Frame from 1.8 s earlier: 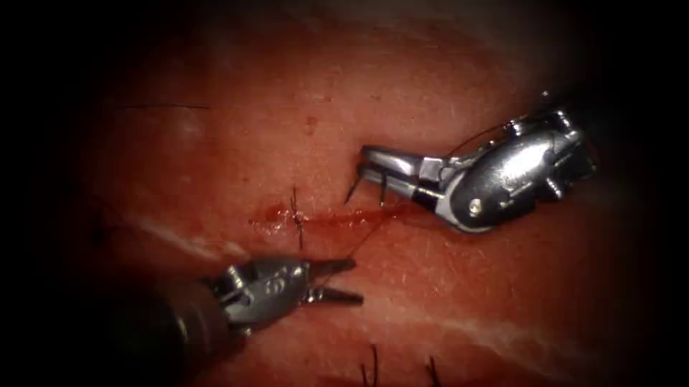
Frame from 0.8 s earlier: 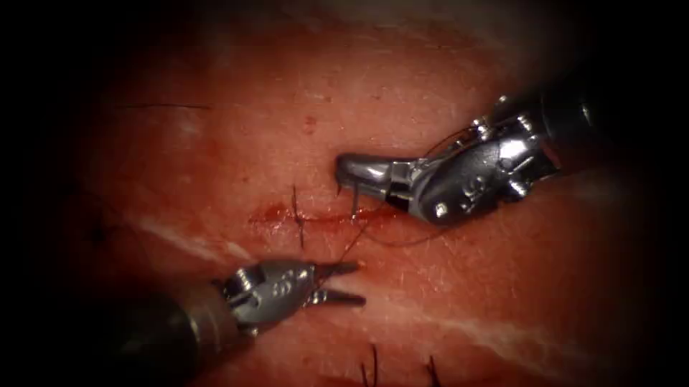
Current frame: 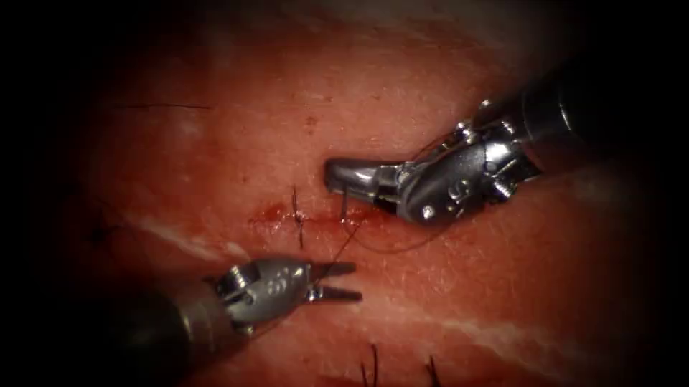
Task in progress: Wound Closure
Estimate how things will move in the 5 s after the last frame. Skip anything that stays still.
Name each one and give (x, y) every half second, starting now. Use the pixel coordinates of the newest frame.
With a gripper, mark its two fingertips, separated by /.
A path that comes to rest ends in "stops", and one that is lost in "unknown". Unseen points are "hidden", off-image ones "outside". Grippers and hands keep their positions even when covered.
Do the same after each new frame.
curved suture needle: (339, 193) (338, 209) (331, 225) (328, 233) (326, 233) (321, 233) (316, 232) (323, 243) (331, 243) (337, 233) (342, 220)
black suture thread: (353, 232) (347, 239) (342, 251) (339, 256) (335, 256) (332, 260) (329, 263) (334, 263) (338, 263) (342, 255) (347, 244)
left gripper: (355, 267)/(361, 296) (352, 265)/(358, 294) (344, 264)/(349, 288) (341, 264)/(346, 285) (341, 264)/(345, 286) (339, 264)/(343, 285) (337, 263)/(342, 285) stops
right gripper: (327, 166)/(326, 182) (324, 177)/(324, 193) (319, 197)/(318, 212) (316, 208)/(315, 221) (312, 210)/(312, 223) (306, 211)/(306, 225) (299, 212)/(299, 226) (304, 226)/(306, 241) (316, 227)/(317, 241) (321, 213)/(322, 228) (323, 198)/(324, 214)

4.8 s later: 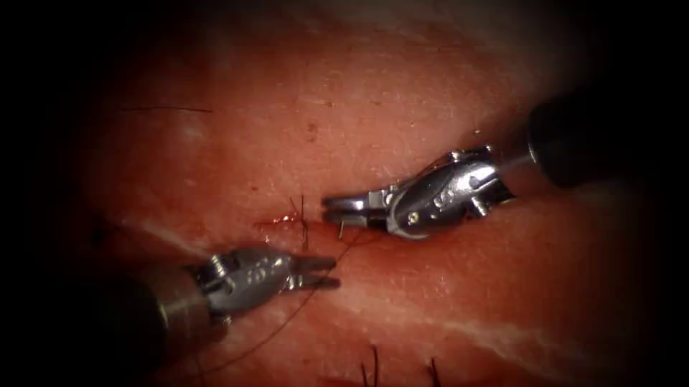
curved suture needle: (340, 225) (344, 212) (348, 199) (345, 190) (346, 180) (340, 168) (331, 164) (332, 160) (332, 150) (332, 144) (329, 140)
black suture thread: (344, 249) (350, 236) (356, 223) (356, 220) (361, 215) (368, 204) (378, 187) (388, 187) (388, 180) (391, 177) (393, 175)
left gripper: (335, 262)/(339, 283) (339, 255)/(344, 276) (343, 247)/(349, 270) (341, 249)/(346, 272) (338, 252)/(342, 274) stops
right gripper: (323, 203)/(324, 218) (324, 191)/(325, 207) (324, 180)/(326, 196) (319, 174)/(323, 191) (320, 164)/(324, 181) (319, 151)/(322, 167) (306, 142)/(307, 156) (312, 133)/(312, 147) (314, 119)/(314, 133) (314, 111)/(314, 125) (312, 105)/(312, 118)

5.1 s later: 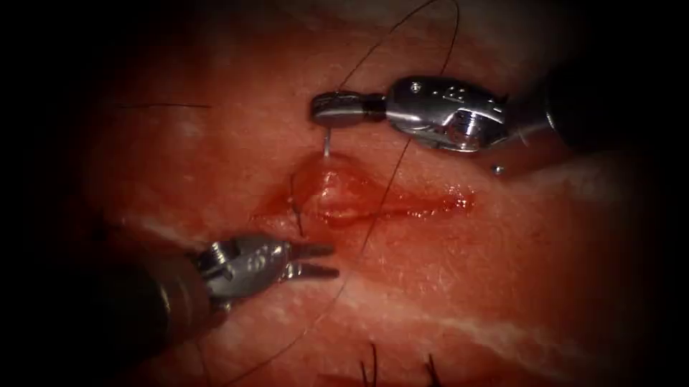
curved suture needle: (328, 140) (326, 157) (324, 184) (325, 210) (328, 211) (330, 214) (332, 217) (332, 215) (330, 210) (324, 209) (333, 259)
black suture thread: (394, 174) (392, 177) (389, 183) (386, 189) (388, 189) (390, 189) (392, 189) (394, 189) (394, 188) (401, 193) (412, 215)
left gripper: (334, 250)/(338, 273) (333, 250)/(337, 272) (331, 249)/(336, 272) (328, 247)/(334, 270) (328, 243)/(332, 268) (327, 244)/(331, 270) (326, 244)/(330, 273) (331, 244)/(334, 271) (342, 245)/(341, 265) (340, 247)/(338, 263) (356, 287)/(355, 305)
right gripper: (312, 103)/(312, 116) (308, 121)/(308, 134) (304, 151)/(304, 164) (307, 173)/(306, 198) (317, 165)/(314, 204) (316, 167)/(314, 196) (315, 169)/(314, 187) (326, 159)/(325, 181) (346, 142)/(344, 177) (361, 133)/(357, 176) (362, 152)/(359, 196)

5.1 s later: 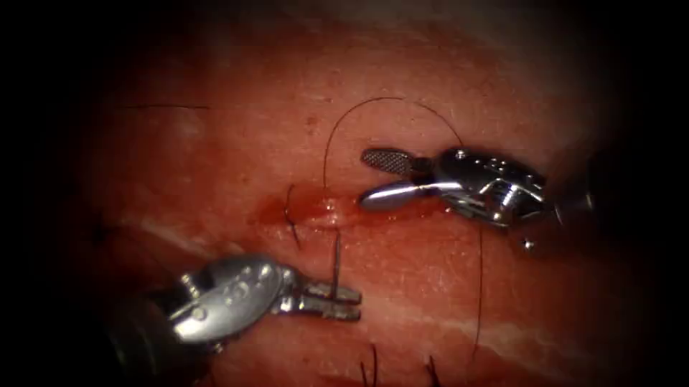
curved suture needle: (336, 271) (339, 161) (347, 213) (349, 225) (352, 227) (361, 231) (369, 234) (370, 234) (370, 224) (358, 214) (347, 196)
black suture thread: (415, 220) (409, 231) (400, 227) (400, 226) (402, 226) (405, 226) stops
left gripper: (361, 297)/(360, 315) (367, 218)/(367, 242) (371, 268)/(371, 287) (373, 280)/(372, 296) (368, 276)/(367, 291) (354, 263)/(354, 275) (340, 250)/(340, 260) (343, 225)/(343, 233) (337, 215)/(336, 223) (332, 215)/(331, 223) (326, 223)/(325, 230)
right gripper: (362, 157)/(360, 201) (384, 213)/(384, 247) (368, 207)/(371, 234) (345, 206)/(349, 227) (335, 203)/(337, 221) (345, 198)/(347, 214) (355, 193)/(356, 207) (357, 189)/(357, 202) (359, 178)/(359, 191) (346, 169)/(346, 183) (335, 155)/(335, 168)

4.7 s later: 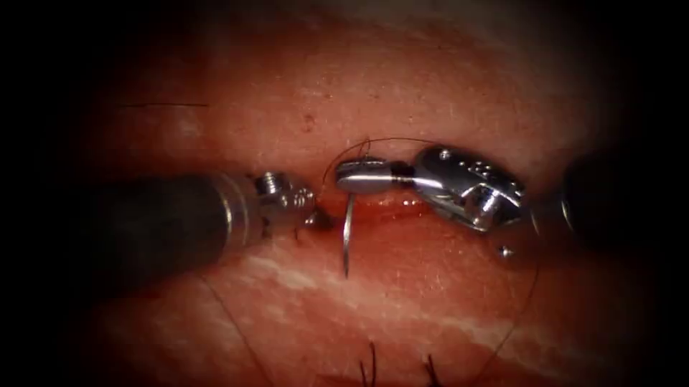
curved suture needle: (350, 210) (343, 191) (336, 186) (335, 190) (338, 190) (335, 192) (334, 192) (336, 198) (335, 201) (333, 207) (331, 214)
left gripper: (331, 218)/(329, 227) (324, 231)/(322, 238) (318, 246)/(316, 254) (317, 256)/(315, 264) (327, 272)/(324, 279) (336, 279)/(334, 288) (329, 285)/(327, 293) (327, 282)/(325, 291) stops
right gripper: (337, 167)/(337, 181) (331, 149)/(330, 163) (325, 143)/(323, 157) (325, 148)/(322, 162) (327, 152)/(326, 166) (319, 161)/(318, 175) (318, 163)/(317, 177) (320, 169)/(319, 183) (319, 167)/(319, 181) (316, 168)/(316, 181) (312, 173)/(312, 187)

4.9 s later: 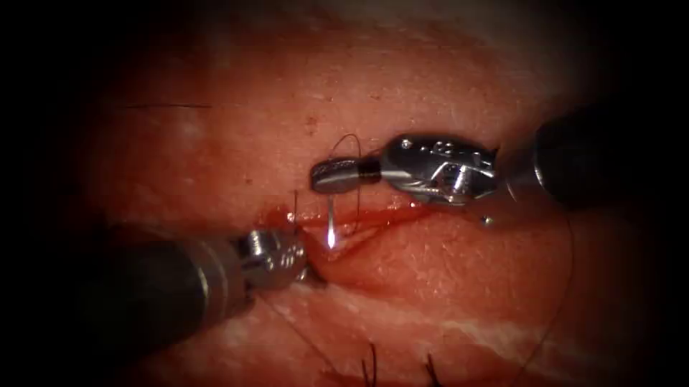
curved suture needle: (332, 212) (329, 223) (325, 236) (327, 242) (334, 248) (326, 267) (327, 257) (335, 236) (335, 234) stops
black suture thread: (420, 230) (422, 233) (427, 236) (431, 238) (433, 240) (433, 240) (433, 240) (431, 228) stops
left gripper: (326, 279)/(323, 287) (318, 283)/(315, 289) (310, 279)/(308, 287) (308, 279)/(306, 287) (303, 279)/(300, 287) (306, 272)/(304, 281) (311, 267)/(309, 274) (291, 285)/(289, 295) (293, 292)/(293, 316) (312, 269)/(313, 309) (325, 262)/(328, 296)
right gripper: (312, 171)/(312, 185) (311, 181)/(311, 195) (301, 196)/(303, 209) (305, 202)/(305, 214) (318, 221)/(317, 231) (313, 246)/(312, 258) (318, 231)/(315, 261) (379, 193)/(385, 225) (379, 203)/(388, 239) (377, 214)/(388, 253) (377, 216)/(388, 256)

